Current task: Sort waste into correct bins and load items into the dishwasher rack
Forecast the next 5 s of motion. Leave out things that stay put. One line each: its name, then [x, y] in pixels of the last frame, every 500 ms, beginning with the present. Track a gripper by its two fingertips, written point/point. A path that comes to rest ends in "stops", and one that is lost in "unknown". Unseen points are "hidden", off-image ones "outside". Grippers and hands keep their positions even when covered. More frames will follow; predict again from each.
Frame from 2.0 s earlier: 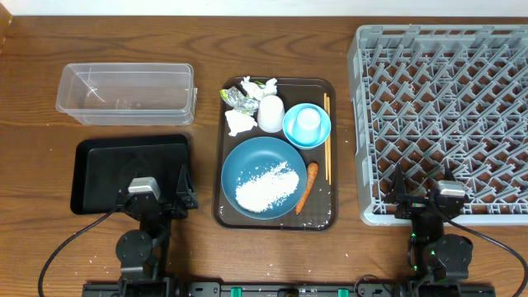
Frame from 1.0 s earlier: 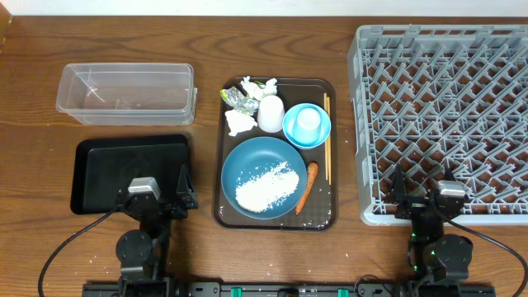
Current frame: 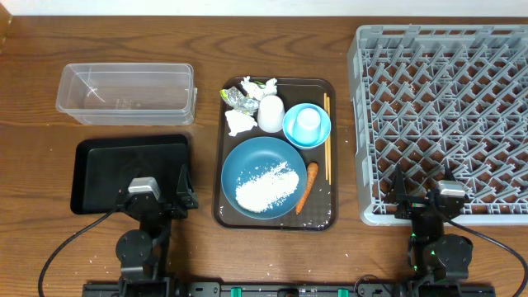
robot's left gripper: [146, 167]/[189, 166] [149, 164]/[191, 165] [186, 159]/[217, 179] [203, 136]/[232, 148] [248, 164]/[279, 175] [256, 171]/[293, 182] [272, 184]/[307, 202] [274, 187]/[306, 210] [278, 194]/[304, 215] [281, 197]/[301, 213] [284, 196]/[300, 209]

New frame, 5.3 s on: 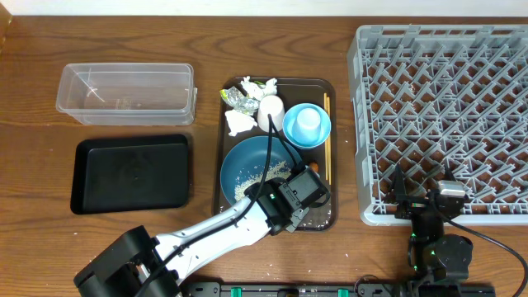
large blue plate: [262, 177] [262, 177] [262, 177] [261, 176] [253, 179] [253, 178] [246, 170] [215, 153] [175, 139] [167, 139] [160, 139]
white rice: [265, 188] [265, 188] [265, 188] [263, 187] [259, 188] [252, 182] [236, 172] [201, 159] [164, 150] [160, 156] [157, 162]
robot's left gripper: [285, 198]/[300, 210] [285, 199]/[300, 211] [280, 204]/[295, 216] [282, 206]/[293, 214] [288, 208]/[290, 209] [294, 201]/[295, 202] [292, 193]/[293, 193] [259, 161]/[260, 162] [218, 133]/[219, 133] [187, 119]/[188, 119] [177, 118]/[177, 118]

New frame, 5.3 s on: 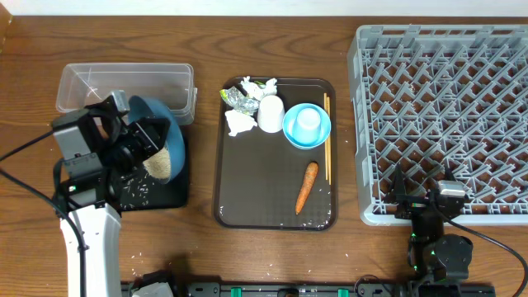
large blue plate: [155, 139] [152, 139] [148, 140] [145, 141] [146, 141] [146, 140] [145, 139] [147, 139] [148, 141] [152, 139] [171, 139]
white rice: [154, 165] [150, 174] [147, 178] stops
robot's left gripper: [168, 118]/[169, 118] [152, 118]/[153, 118] [146, 119]/[147, 119] [143, 120]/[143, 119] [137, 117]/[137, 116] [138, 117]/[138, 117] [136, 116]/[136, 116] [136, 117]/[136, 116] [137, 119]/[137, 118] [140, 117]/[140, 117] [155, 120]/[155, 120]

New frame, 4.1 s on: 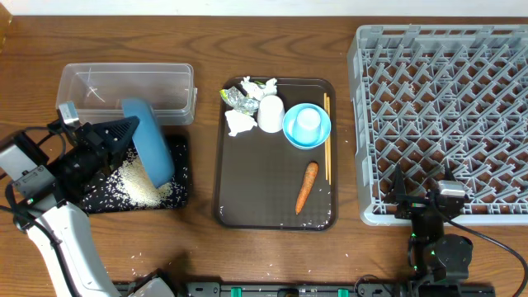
large blue plate: [148, 141] [153, 139] [179, 140] [225, 157] [246, 166] [251, 168] stops
robot's left gripper: [137, 118]/[137, 118] [143, 117]/[143, 117] [167, 122]/[167, 122] [255, 159]/[256, 159] [288, 170]/[289, 170] [285, 171]/[295, 174] [293, 176]/[321, 192] [290, 189]/[321, 212] [310, 176]/[338, 205] [316, 174]/[343, 201] [309, 169]/[336, 195]

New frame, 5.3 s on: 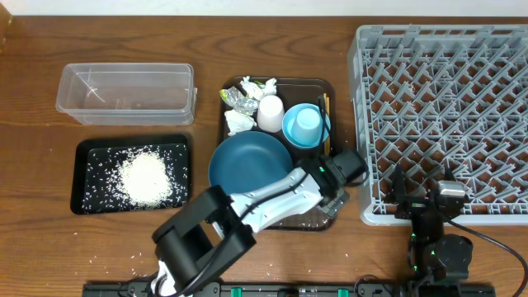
robot's left gripper: [310, 177]/[337, 201] [313, 185]/[335, 202] [319, 189]/[329, 196] [317, 188]/[331, 200] [316, 192]/[330, 203] [316, 193]/[331, 204] [323, 192]/[332, 198] [318, 191]/[328, 198] [315, 167]/[331, 176] [313, 184]/[329, 193] [320, 193]/[332, 200]

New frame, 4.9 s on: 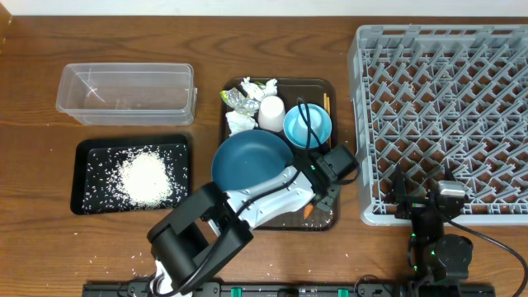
orange carrot: [315, 193] [319, 195] [317, 180] [214, 158] [140, 152] [146, 171] [150, 183] stops
robot's left gripper: [317, 190]/[332, 199] [323, 196]/[330, 199] [322, 175]/[329, 178] [217, 128]/[225, 127] [134, 150]/[139, 144] [139, 172]/[144, 162] [141, 172]/[149, 158] [147, 156]/[162, 136] [144, 157]/[168, 130] stops
robot's right gripper: [399, 166]/[445, 170] [399, 166]/[445, 170] [399, 166]/[445, 170] [399, 166]/[445, 170] [399, 166]/[445, 170] [399, 166]/[445, 170] [399, 166]/[445, 170] [399, 166]/[445, 170] [399, 166]/[445, 170] [400, 160]/[445, 164] [396, 168]/[416, 156]

